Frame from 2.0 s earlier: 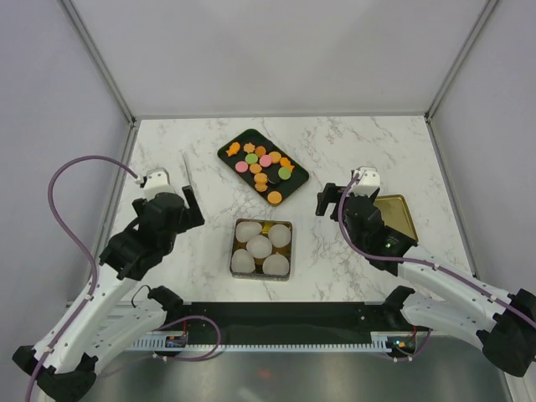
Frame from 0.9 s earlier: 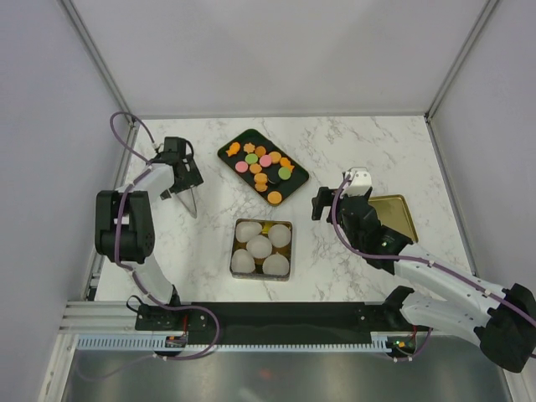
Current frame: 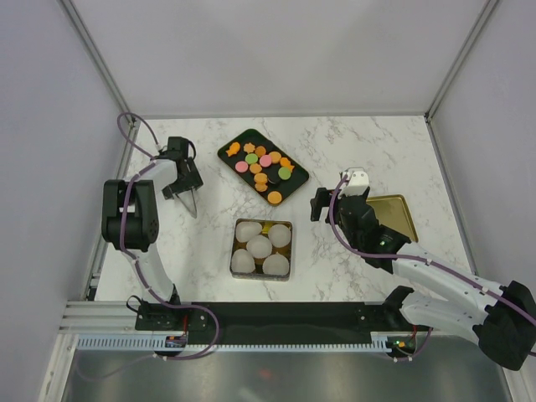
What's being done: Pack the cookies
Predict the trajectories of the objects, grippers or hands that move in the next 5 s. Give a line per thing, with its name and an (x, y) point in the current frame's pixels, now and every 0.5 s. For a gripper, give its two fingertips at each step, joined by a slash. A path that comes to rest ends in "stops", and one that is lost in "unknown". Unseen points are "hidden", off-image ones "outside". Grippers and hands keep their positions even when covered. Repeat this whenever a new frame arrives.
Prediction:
metal tongs: (182, 186) (182, 179) (200, 172) (233, 178) (260, 179) (275, 175) (278, 175) stops
robot's left gripper: (173, 197)/(194, 189) (179, 196)/(190, 191) (187, 174)/(201, 170) (224, 185)/(237, 185) (256, 184)/(268, 187) (263, 181)/(277, 186) (267, 179)/(281, 184) (269, 181)/(283, 186) (269, 182)/(283, 187) stops
robot's right gripper: (312, 200)/(341, 198) (312, 201)/(340, 199) (313, 203)/(342, 201) (321, 199)/(351, 197) stops

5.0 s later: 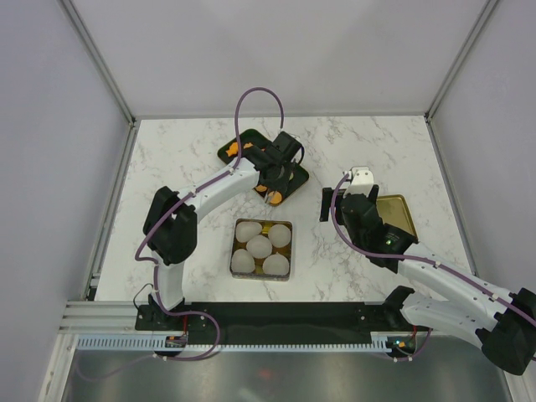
metal tongs: (279, 178) (277, 179) (277, 179) (281, 183) (281, 182) (282, 181) (272, 189) (249, 211) (226, 233) (227, 243) (228, 246)
green round cookie: (288, 175) (292, 177) (293, 178) (293, 178) (293, 178) (293, 178) (285, 184) (266, 199) (247, 213) (246, 224) (245, 228)
robot's left gripper: (272, 184)/(281, 188) (274, 188)/(280, 190) (269, 188)/(281, 193) (271, 191)/(285, 196) (272, 192)/(285, 198) (274, 191)/(284, 195) (272, 182)/(281, 186) (240, 203)/(250, 207) (217, 236)/(227, 239) (218, 248)/(228, 251) (216, 249)/(229, 251)

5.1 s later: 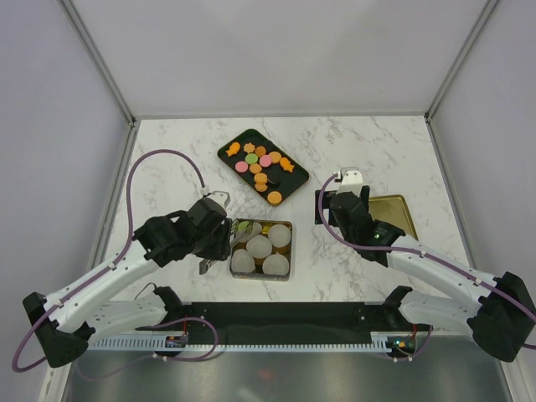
metal tongs: (229, 246) (231, 237) (245, 207) (265, 181) (270, 180) (269, 181) (263, 189) (257, 197) (255, 213) (257, 225) (259, 237)
black round cookie: (273, 178) (273, 178) (273, 178) (273, 178) hidden hidden hidden (276, 183) (278, 197) (278, 213) (279, 229)
robot's left gripper: (216, 249)/(229, 251) (216, 248)/(229, 250) (238, 206)/(253, 210) (252, 185)/(268, 190) (257, 185)/(271, 191) (257, 185)/(271, 191) (259, 185)/(269, 189) (253, 183)/(263, 187) (242, 232)/(251, 236) (244, 246)/(255, 251) (247, 244)/(261, 250)

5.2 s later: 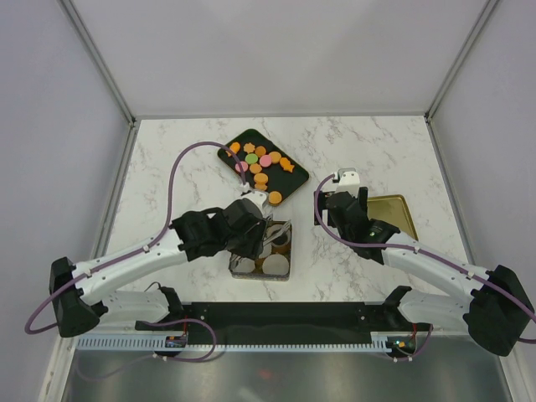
metal tongs: (260, 243) (261, 215) (256, 178) (257, 178) (257, 178) (258, 176) (252, 179) (238, 231) (238, 256) (239, 258) (246, 238)
orange round cookie: (260, 178) (260, 178) hidden hidden hidden hidden (265, 167) (256, 213) (258, 240) (259, 245) (259, 248)
robot's left gripper: (247, 243)/(262, 249) (248, 213)/(263, 217) (245, 185)/(261, 190) (243, 187)/(258, 191) (245, 188)/(259, 192) (247, 187)/(258, 190) (244, 181)/(255, 184) (227, 234)/(238, 238) (228, 259)/(238, 263) (226, 260)/(240, 265) (229, 256)/(244, 261)

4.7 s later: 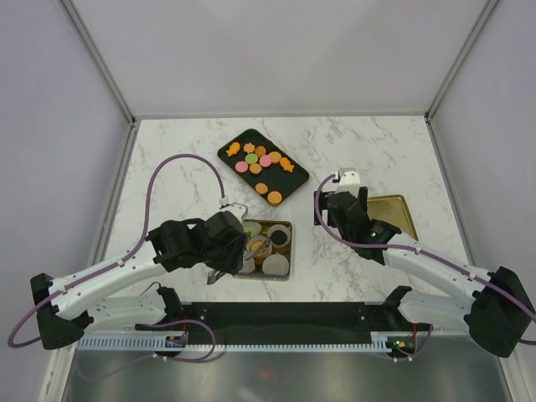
metal tongs: (240, 259) (252, 219) (250, 177) (253, 170) (253, 174) (252, 185) (252, 212) (248, 250) (246, 278) (249, 276) (252, 272)
small orange round cookie: (255, 168) (255, 168) hidden hidden hidden hidden (267, 194) (268, 233) (269, 261) (270, 262) (271, 265)
robot's left gripper: (226, 260)/(241, 265) (240, 224)/(256, 229) (241, 186)/(255, 189) (242, 180)/(255, 182) (244, 181)/(255, 183) (242, 173)/(252, 174) (242, 223)/(252, 227) (235, 272)/(244, 277) (236, 277)/(247, 283) (238, 275)/(251, 282) (240, 272)/(254, 280)

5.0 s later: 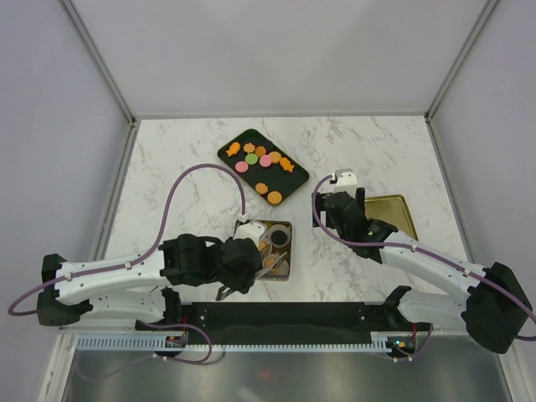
metal tongs: (252, 273) (253, 246) (254, 217) (255, 187) (255, 187) (257, 186) (255, 187) (236, 223) (219, 262) (218, 268) (218, 274)
orange flower-shaped cookie: (261, 188) hidden hidden hidden hidden hidden hidden hidden (237, 245) (237, 249) (237, 254)
robot's left gripper: (240, 273)/(253, 281) (235, 211)/(251, 215) (243, 194)/(257, 197) (243, 196)/(257, 200) (244, 197)/(257, 201) (246, 197)/(257, 201) (249, 183)/(259, 187) (228, 211)/(239, 214) (210, 264)/(221, 267) (208, 275)/(218, 278) (209, 276)/(219, 280)

